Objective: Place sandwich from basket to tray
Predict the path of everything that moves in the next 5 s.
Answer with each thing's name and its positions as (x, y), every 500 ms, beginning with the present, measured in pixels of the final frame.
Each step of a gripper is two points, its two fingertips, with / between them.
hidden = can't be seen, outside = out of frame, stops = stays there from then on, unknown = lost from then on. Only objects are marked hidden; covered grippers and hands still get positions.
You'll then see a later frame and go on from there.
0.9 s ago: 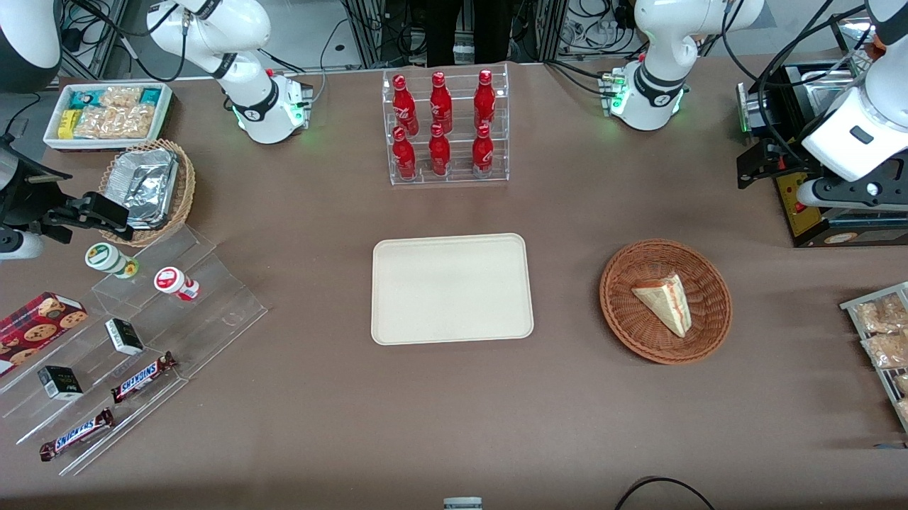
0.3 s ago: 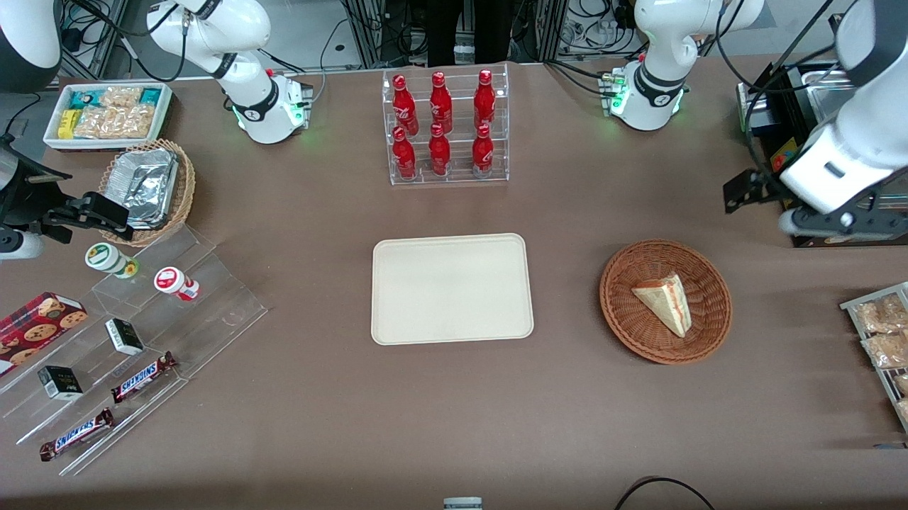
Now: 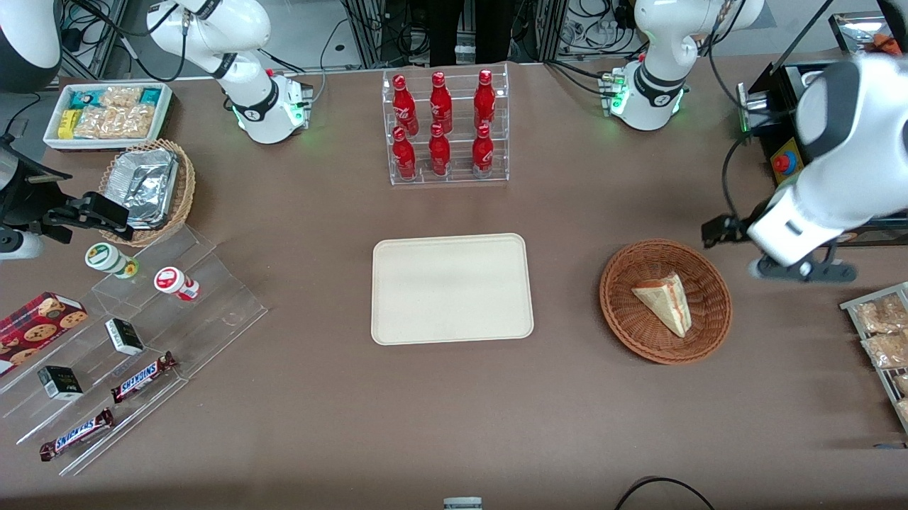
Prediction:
triangular sandwich: (664, 303) (664, 303) (664, 303) (664, 303) (664, 303) (664, 303) (666, 302) (653, 302) (573, 309) (504, 305) (483, 297)
gripper: (708, 243)/(760, 246) (678, 285)/(723, 288) (668, 297)/(710, 291) (665, 304)/(696, 283) (660, 300)/(687, 277) (653, 305)/(677, 281) (654, 299)/(667, 287) (655, 291)/(662, 287) (574, 295)/(582, 293) (503, 289)/(511, 289) (454, 275)/(462, 274)

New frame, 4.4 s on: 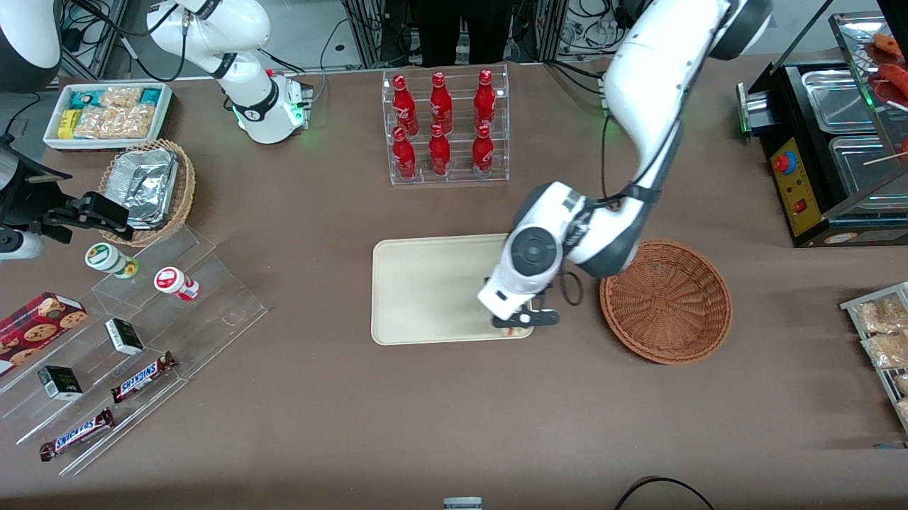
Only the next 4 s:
triangular sandwich: (506, 306) (485, 298) (464, 290) (450, 285) stops
gripper: (510, 290)/(518, 290) (458, 277)/(466, 277) (445, 267)/(453, 266) (445, 272)/(453, 270) (434, 276)/(458, 271) (418, 268)/(458, 260) (439, 258)/(483, 255) (543, 285)/(591, 285) (636, 269)/(688, 275)

